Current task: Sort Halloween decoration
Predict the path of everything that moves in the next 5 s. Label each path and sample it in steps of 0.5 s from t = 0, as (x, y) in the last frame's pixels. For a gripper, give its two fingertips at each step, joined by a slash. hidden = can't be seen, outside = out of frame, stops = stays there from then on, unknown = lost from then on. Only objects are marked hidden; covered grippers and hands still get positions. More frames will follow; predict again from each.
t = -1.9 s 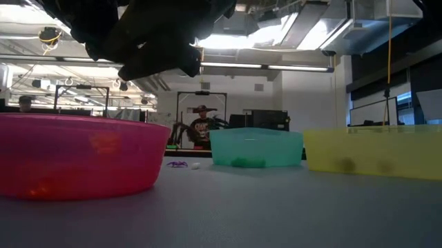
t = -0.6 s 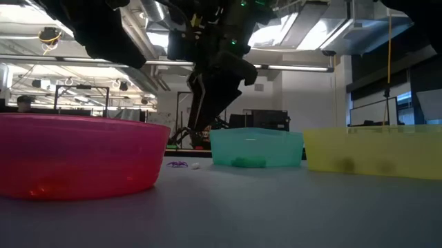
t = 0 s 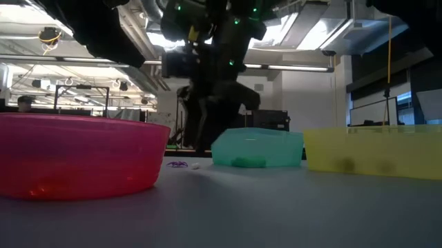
small white toy: (196, 166) (196, 166) (196, 166) (196, 166) (195, 166) (195, 167) (193, 167) (191, 167) (190, 167) (191, 166) (206, 153)
robot's right gripper: (196, 142)/(186, 136) (206, 163)/(194, 155) (210, 166)/(198, 162) (205, 165)/(198, 163) (202, 165)/(195, 163) (201, 164)/(194, 163) (201, 164)/(196, 163) (196, 163)/(194, 163) (195, 163)/(192, 162) (195, 162)/(193, 162) (206, 145)/(203, 146)

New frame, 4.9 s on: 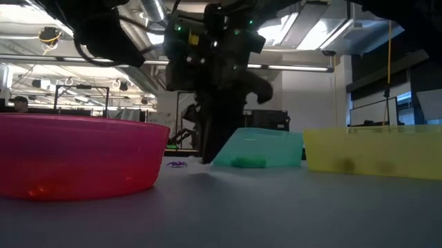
small white toy: (196, 161) (243, 121) hidden hidden hidden hidden hidden hidden hidden hidden hidden
robot's left gripper: (143, 65)/(143, 61) (142, 65)/(143, 61) (142, 65)/(143, 61) (142, 65)/(143, 61) (143, 65)/(144, 60) (154, 57)/(156, 49) (157, 68)/(158, 58) (137, 113)/(137, 108) (125, 152)/(127, 152) (119, 158)/(120, 159) (113, 169)/(113, 170)
robot's right gripper: (203, 152)/(200, 153) (252, 113)/(246, 116) (396, 47)/(380, 55) outside outside outside outside outside outside outside outside

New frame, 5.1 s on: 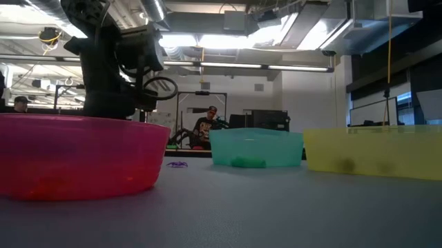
small green toy: hidden hidden hidden (218, 92) (245, 94) (242, 162) stops
small orange toy: (50, 186) (51, 186) (59, 186) stops
robot's left gripper: (113, 169)/(113, 170) (120, 165)/(120, 165) (147, 147)/(147, 147) (223, 90)/(224, 89) (250, 85)/(251, 84) (247, 105)/(254, 103) (238, 87)/(248, 81) (200, 95)/(208, 88) (186, 124)/(192, 119) (183, 139)/(190, 137) (183, 146)/(190, 145)
robot's right gripper: outside outside outside outside outside outside outside outside outside outside/(420, 49) outside

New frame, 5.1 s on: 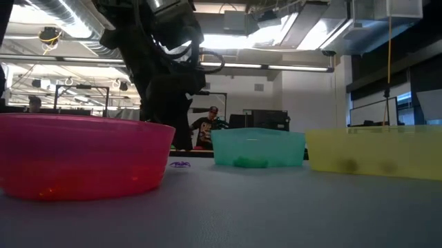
robot's left gripper: (183, 148)/(190, 147) (183, 148)/(190, 148) (184, 147)/(191, 147) (183, 150)/(191, 152) (185, 155)/(192, 157) (186, 155)/(193, 156) (186, 155)/(193, 156) (185, 155)/(193, 156) (180, 164)/(189, 166) (174, 169)/(181, 171) (174, 171)/(177, 172)
robot's right gripper: outside outside outside outside/(354, 9) outside/(363, 10) (362, 7)/(352, 18) (349, 53)/(341, 59) (357, 62)/(348, 67) (359, 64)/(348, 69) stops

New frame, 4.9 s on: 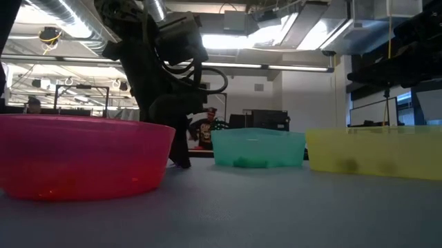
purple toy spider: (180, 165) hidden (228, 163) (227, 167) (227, 167) (227, 167) (227, 167) (237, 167) (263, 167) (289, 167) (299, 167)
robot's left gripper: (174, 171)/(178, 172) (174, 172)/(176, 173) (173, 163)/(175, 163) (203, 147)/(205, 145) (226, 139)/(234, 135) (231, 154)/(239, 152) (226, 169)/(234, 170) (227, 170)/(231, 170) (228, 170)/(231, 170) (254, 145)/(257, 143) (280, 106)/(284, 103)

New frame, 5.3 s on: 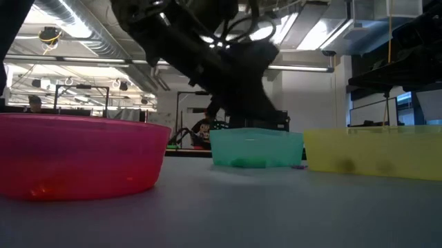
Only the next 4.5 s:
yellow plastic bowl: (375, 152) (375, 152) (375, 152) (375, 152) (375, 152) (375, 152) (375, 152) (375, 152) (382, 152) (386, 152)
robot's left gripper: (275, 116)/(279, 114) (256, 133)/(260, 132) (261, 125)/(264, 124) (242, 44)/(242, 44) (192, 20)/(192, 20) (188, 18)/(188, 18) stops
robot's right gripper: (363, 71)/(350, 76) (361, 57)/(348, 69) (362, 9)/(349, 30) outside (277, 2)/(277, 20) (257, 69)/(261, 76) (261, 87)/(267, 94) (277, 117)/(285, 120) (282, 138)/(289, 140) (294, 149)/(301, 151)

